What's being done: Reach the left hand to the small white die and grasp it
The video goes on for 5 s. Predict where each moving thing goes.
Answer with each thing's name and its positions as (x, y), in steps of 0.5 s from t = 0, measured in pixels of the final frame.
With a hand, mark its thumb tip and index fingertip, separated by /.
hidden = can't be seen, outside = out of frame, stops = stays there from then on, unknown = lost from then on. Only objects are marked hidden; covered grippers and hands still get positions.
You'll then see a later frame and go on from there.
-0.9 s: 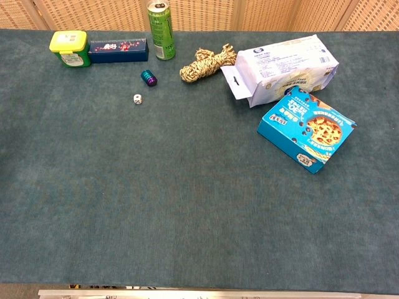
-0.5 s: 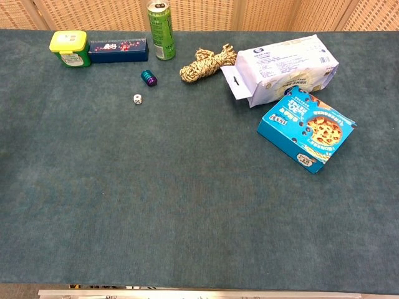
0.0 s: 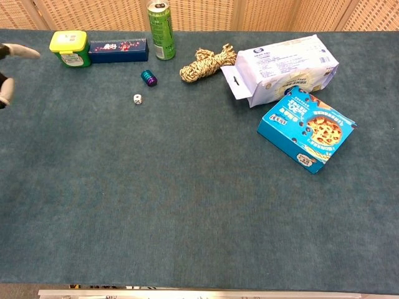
small white die: (138, 99) (138, 99) (138, 99) (138, 99) (138, 99) (138, 105) (137, 107) (137, 108) (137, 110) (135, 114) (135, 116)
left robot hand: (11, 80)/(39, 55) (85, 87)/(113, 79) (113, 90)/(134, 81) (126, 96)/(143, 89) (126, 100)/(141, 93) (125, 106)/(141, 100) (121, 108)/(139, 100) (121, 108)/(138, 100) (122, 111)/(138, 104) (116, 117)/(135, 109) (112, 121)/(132, 112)

